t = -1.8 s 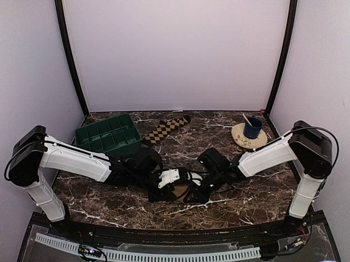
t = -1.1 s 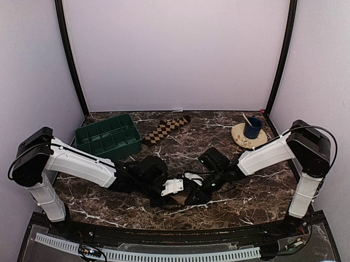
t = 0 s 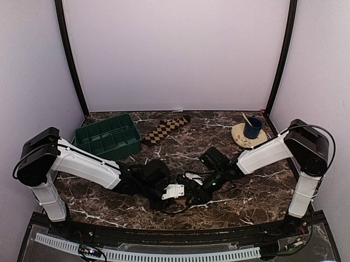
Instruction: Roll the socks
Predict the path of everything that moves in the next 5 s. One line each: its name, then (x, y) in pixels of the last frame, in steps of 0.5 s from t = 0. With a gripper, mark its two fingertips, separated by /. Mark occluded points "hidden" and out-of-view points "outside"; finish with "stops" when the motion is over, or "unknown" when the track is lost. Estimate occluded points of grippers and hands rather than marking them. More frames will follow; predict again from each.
robot's left gripper: (175, 201)/(175, 203) (176, 201)/(176, 204) (176, 200)/(176, 202) (175, 199)/(175, 201) (176, 199)/(176, 200) (175, 199)/(176, 200) (176, 199)/(176, 200) (176, 199)/(176, 200) (175, 197)/(176, 199) (169, 192)/(170, 193) (166, 181)/(168, 184)
robot's right gripper: (187, 204)/(188, 203) (190, 204)/(192, 201) (196, 200)/(198, 198) (204, 196)/(207, 193) (202, 200)/(205, 195) (190, 202)/(194, 193) (187, 204)/(189, 194) (187, 201)/(188, 194) (187, 198)/(188, 196) stops

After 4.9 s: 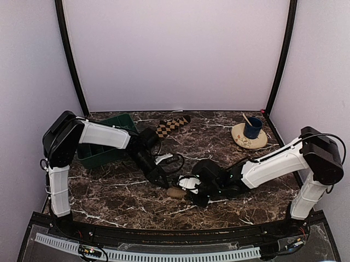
robot's left gripper: (166, 185)/(168, 187) (161, 175)/(164, 178) (162, 176)/(165, 182) (168, 181)/(170, 189) (173, 185)/(174, 193) (173, 189)/(174, 197) (174, 192)/(174, 197) (175, 194)/(175, 196) (175, 193)/(175, 194) stops
robot's right gripper: (186, 196)/(187, 195) (185, 195)/(185, 194) (184, 194)/(184, 193) (184, 194)/(185, 193) (183, 195)/(184, 194) (184, 195)/(184, 195) (184, 196)/(184, 195) (185, 196)/(186, 194) (187, 194)/(189, 192) (193, 188)/(195, 186) (201, 184)/(204, 182)

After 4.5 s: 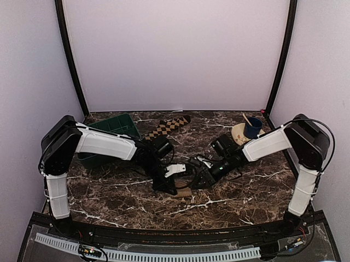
tan ribbed sock: (183, 190) (181, 190) (181, 190) hidden hidden hidden hidden hidden hidden hidden (173, 189)
robot's left gripper: (175, 193)/(175, 194) (174, 192)/(174, 193) (174, 192)/(174, 193) (173, 192)/(174, 193) (173, 192)/(174, 193) (173, 193)/(173, 193) (173, 193)/(173, 193) (173, 192)/(174, 193) (173, 192)/(174, 193) (167, 190)/(168, 191) (162, 183)/(165, 187)
robot's right gripper: (193, 188)/(195, 186) (201, 184)/(204, 182) (198, 187)/(202, 182) (187, 195)/(190, 186) (183, 198)/(184, 188) (183, 196)/(185, 185) (185, 195)/(186, 186) (184, 195)/(184, 186) (184, 193)/(184, 191) (183, 193)/(183, 191) (181, 193)/(181, 191)

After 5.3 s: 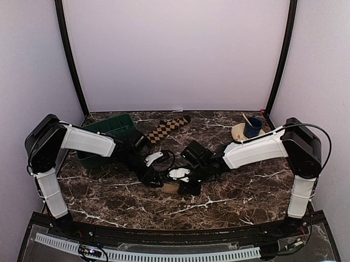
robot's left gripper: (158, 181)/(162, 185) (158, 175)/(162, 182) (164, 183)/(168, 192) (167, 186)/(170, 197) (169, 184)/(172, 195) (169, 186)/(171, 198) (177, 185)/(179, 198) (173, 186)/(176, 199) (173, 188)/(174, 197) (174, 192)/(175, 195) (176, 192)/(176, 195)

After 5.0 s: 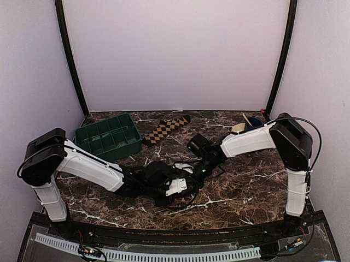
tan ribbed sock: hidden hidden hidden (119, 127) (92, 143) (90, 149) (93, 152) hidden hidden hidden (97, 151)
robot's left gripper: (176, 192)/(176, 195) (170, 186)/(171, 188) (158, 180)/(160, 182) (124, 138)/(127, 138) (91, 136)/(94, 135) (90, 145)/(92, 144) (93, 149)/(95, 148) (96, 153)/(98, 153) (98, 154)/(100, 154) (96, 152)/(103, 149) (93, 150)/(103, 146)
robot's right gripper: (180, 196)/(182, 191) (187, 196)/(189, 191) (190, 187)/(194, 182) (191, 171)/(196, 167) (188, 167)/(193, 162) (186, 167)/(191, 162) (185, 167)/(190, 163) (185, 167)/(190, 163) (184, 167)/(189, 162) (182, 168)/(187, 163) (180, 169)/(185, 164)

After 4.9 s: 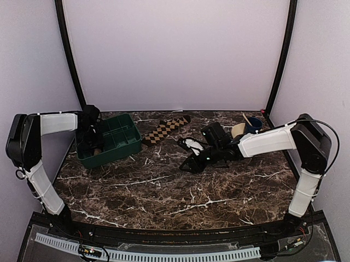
brown argyle sock: (166, 129) (166, 129) (166, 129) (166, 129) (165, 130) (165, 131) (168, 136) (172, 157) (177, 187) (184, 200) (185, 198)
green divided tray: (108, 140) (108, 140) (108, 140) (108, 140) (108, 140) (109, 140) (110, 140) (113, 139) (120, 138) (125, 139) (123, 140)
robot's left gripper: (94, 150)/(103, 147) (91, 142)/(100, 137) (111, 127)/(119, 125) (135, 135)/(143, 135) (139, 134)/(148, 134) (138, 138)/(146, 138) (138, 139)/(147, 139) (140, 140)/(149, 141) (142, 150)/(150, 152) (147, 142)/(155, 144) (164, 141)/(170, 144)
robot's right gripper: (180, 169)/(185, 164) (178, 164)/(183, 158) (166, 129)/(173, 125) (159, 127)/(168, 122) (154, 133)/(164, 127) (158, 137)/(166, 135) (164, 142)/(170, 140) (172, 161)/(178, 158) (180, 207)/(187, 201) (187, 202)/(196, 193) (187, 221)/(194, 207)

